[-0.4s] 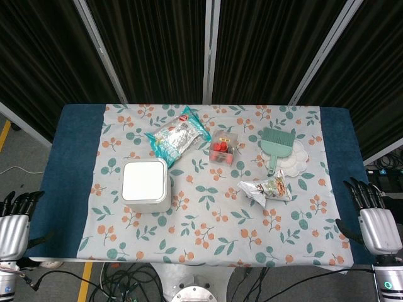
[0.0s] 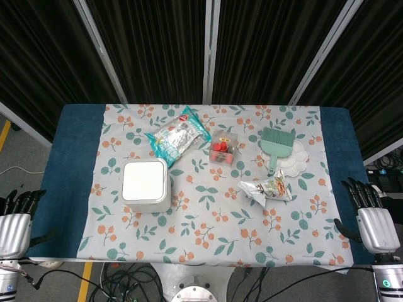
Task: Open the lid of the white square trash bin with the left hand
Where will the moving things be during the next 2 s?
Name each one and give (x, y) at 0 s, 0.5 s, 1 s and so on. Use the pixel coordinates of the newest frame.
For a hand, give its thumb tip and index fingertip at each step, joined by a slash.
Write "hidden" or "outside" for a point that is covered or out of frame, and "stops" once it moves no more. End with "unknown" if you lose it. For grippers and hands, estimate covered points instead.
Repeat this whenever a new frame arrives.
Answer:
left robot hand: (55, 232)/(46, 191) (93, 220)/(96, 182) (117, 223)/(130, 189) (120, 217)/(131, 183) (101, 205)/(103, 167)

